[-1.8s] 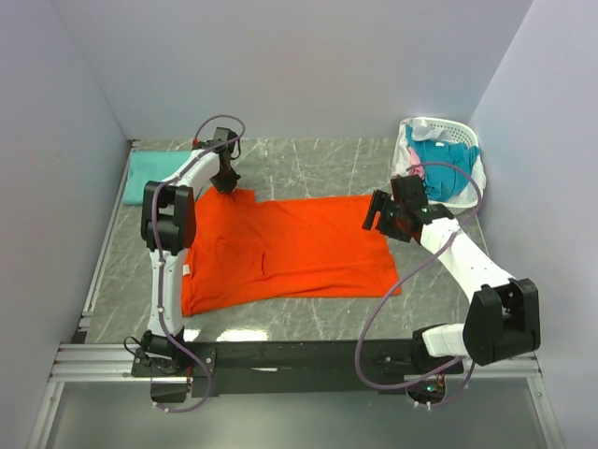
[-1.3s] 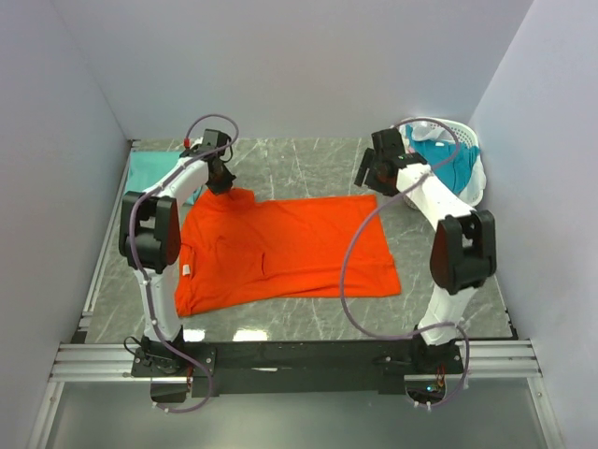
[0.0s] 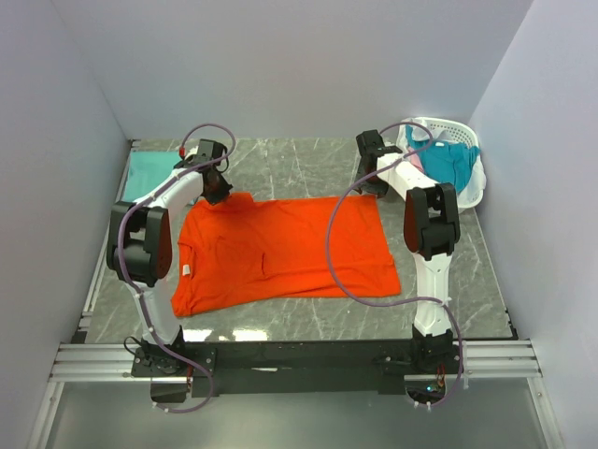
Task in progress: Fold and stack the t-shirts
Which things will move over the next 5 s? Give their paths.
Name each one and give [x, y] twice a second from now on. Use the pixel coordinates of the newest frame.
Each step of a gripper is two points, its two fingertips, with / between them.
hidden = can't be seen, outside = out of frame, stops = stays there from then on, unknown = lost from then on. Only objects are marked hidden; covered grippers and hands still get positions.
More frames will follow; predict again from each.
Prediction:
orange t-shirt: [282, 250] [282, 250] [282, 250] [281, 250] [282, 256] [283, 262] [284, 265] stops
robot's left gripper: [225, 198]/[225, 198] [224, 198]/[224, 198] [224, 199]/[224, 199] [224, 200]/[224, 200] [221, 212]/[221, 212] [215, 230]/[215, 230] [211, 250]/[211, 250] [216, 276]/[218, 274] [202, 289]/[223, 263] [204, 259]/[227, 237] [196, 271]/[217, 249]
robot's right gripper: [363, 193]/[379, 196] [365, 197]/[378, 200] [372, 203]/[372, 203] [372, 205]/[372, 205] [373, 210]/[373, 210] [382, 217]/[382, 217] [382, 219]/[382, 219] [381, 219]/[382, 219] [386, 232]/[405, 237] [345, 217]/[372, 219] [323, 230]/[348, 227]

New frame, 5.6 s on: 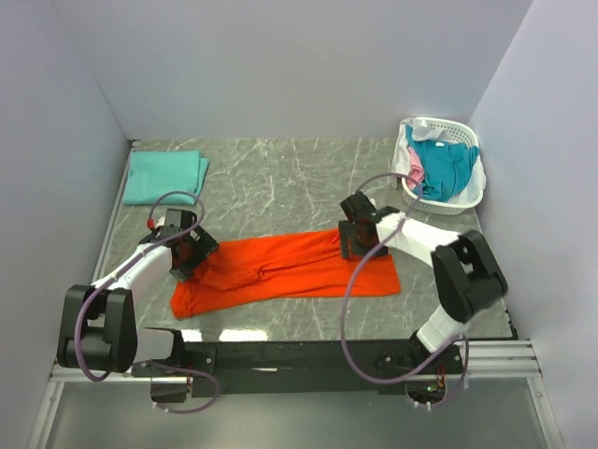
robot's left gripper: [194, 273]/[215, 250] [193, 273]/[214, 250] [192, 273]/[213, 250] [192, 272]/[213, 249] [191, 272]/[211, 249] [190, 273]/[211, 250] [191, 269]/[212, 245] [187, 266]/[208, 242] [192, 266]/[212, 242] [191, 265]/[211, 242] [187, 261]/[206, 236]
robot's right gripper: [347, 258]/[373, 256] [358, 230]/[386, 235] [364, 222]/[385, 228] [378, 234]/[378, 234] [383, 241]/[385, 241] [381, 242]/[399, 247] [285, 240]/[299, 233] [228, 273]/[238, 263] [226, 295]/[234, 284] [239, 312]/[245, 298] [226, 286]/[237, 272]

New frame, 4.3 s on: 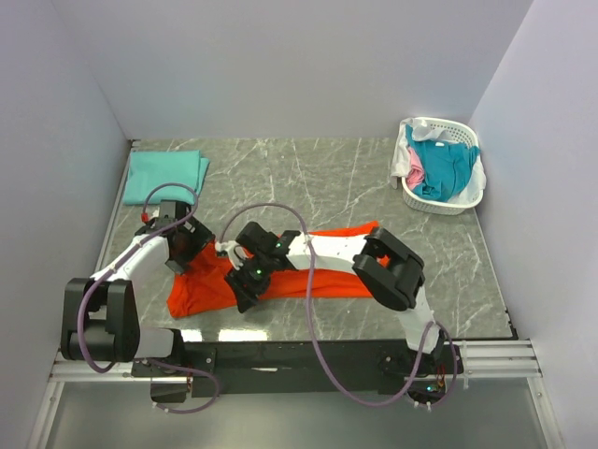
robot's left gripper: [192, 265]/[211, 242] [186, 266]/[206, 241] [193, 264]/[213, 240] [195, 266]/[214, 242] [193, 263]/[212, 239] [190, 262]/[209, 238] [191, 266]/[210, 242] [190, 267]/[209, 243] [185, 277]/[203, 252] [194, 283]/[203, 270] [200, 279]/[200, 279]
robot's right gripper: [239, 312]/[247, 300] [236, 294]/[246, 280] [216, 285]/[226, 272] [208, 300]/[217, 286] [201, 315]/[209, 299] [223, 271]/[234, 259] [232, 283]/[234, 280] [252, 305]/[257, 299] [248, 279]/[260, 273] [247, 284]/[260, 280] [249, 286]/[258, 284]

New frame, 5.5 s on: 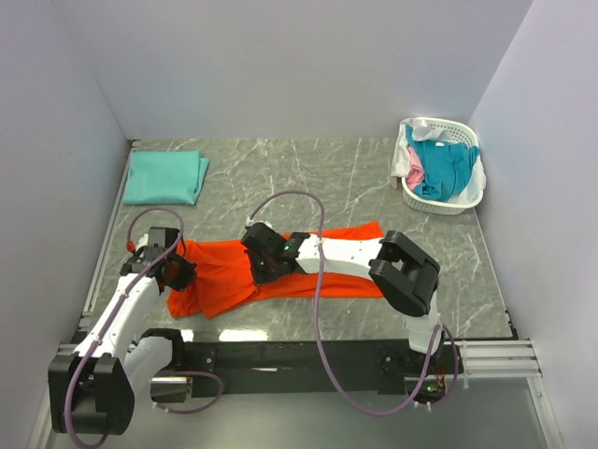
orange t-shirt: [280, 269] [280, 268] [281, 268] [282, 268] [287, 264] [301, 254] [300, 246] [303, 247] [304, 248] [302, 247] [297, 245]
robot's left gripper: [194, 276]/[194, 276] [193, 271]/[193, 271] [175, 281]/[193, 254] [202, 270]/[221, 245] [222, 255]/[241, 233] [262, 191]/[282, 174] [276, 180]/[296, 164] [294, 177]/[314, 164] [301, 183]/[322, 172] [289, 194]/[312, 182] [291, 191]/[313, 179]
robot's right gripper: [256, 282]/[256, 282] [258, 275]/[258, 275] [269, 263]/[284, 260] [326, 234]/[352, 237] [331, 255]/[356, 258] [316, 304]/[340, 298] [298, 335]/[317, 321] [290, 312]/[311, 297] [310, 274]/[335, 267] [309, 297]/[333, 291] [291, 318]/[312, 308]

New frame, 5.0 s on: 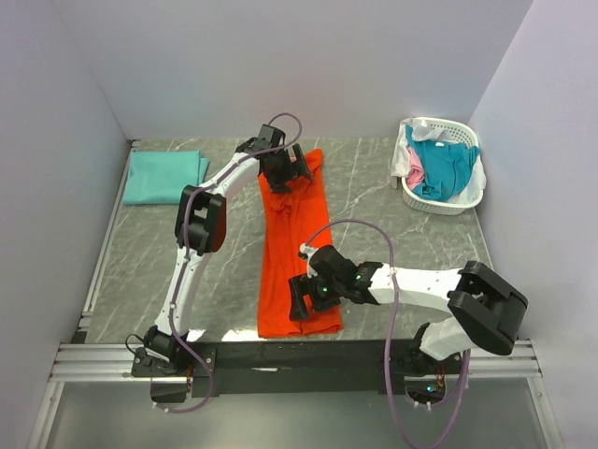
orange t-shirt: [297, 245] [297, 240] [297, 236] [297, 235] [297, 235] [297, 236] [297, 237] [296, 229] [294, 214] [294, 205] [294, 204]
robot's left gripper: [291, 191]/[313, 179] [289, 180]/[310, 167] [269, 181]/[293, 167] [235, 297]/[259, 280] [255, 320]/[266, 311] [267, 320]/[268, 318] [273, 322]/[273, 322] [280, 292]/[280, 292] [277, 249]/[277, 249] [269, 216]/[269, 216] [269, 209]/[269, 209]
robot's right gripper: [291, 318]/[312, 308] [293, 290]/[318, 280] [314, 280]/[340, 276] [322, 305]/[345, 303] [325, 310]/[342, 311] [332, 316]/[336, 317] [331, 319]/[331, 319] [326, 290]/[326, 290] [321, 246]/[321, 246] [320, 210]/[320, 210] [319, 202]/[319, 202]

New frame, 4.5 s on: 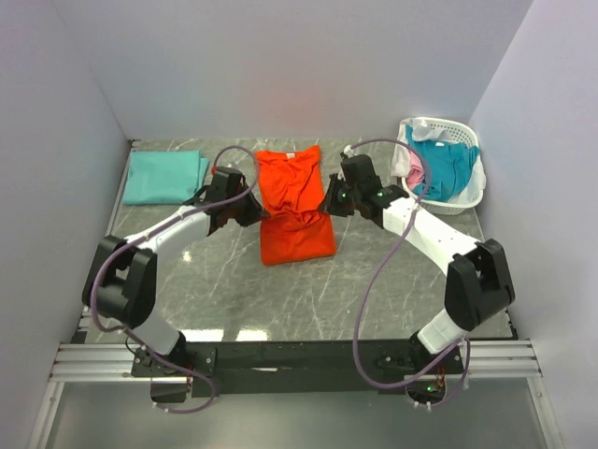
robot's left gripper: [269, 214]/[269, 214] [269, 208]/[269, 208] [264, 209]/[271, 204] [252, 216]/[272, 200] [234, 257]/[255, 239] [233, 264]/[254, 246] [238, 267]/[259, 249] [261, 257]/[269, 250] [265, 256]/[265, 256] [264, 257]/[264, 257] [261, 261]/[261, 261]
robot's right gripper: [320, 209]/[320, 209] [319, 202]/[319, 202] [317, 202]/[323, 203] [317, 208]/[335, 212] [279, 220]/[298, 217] [264, 211]/[282, 208] [269, 204]/[287, 202] [323, 220]/[343, 224] [327, 234]/[344, 238] [326, 249]/[338, 251] [327, 260]/[327, 260]

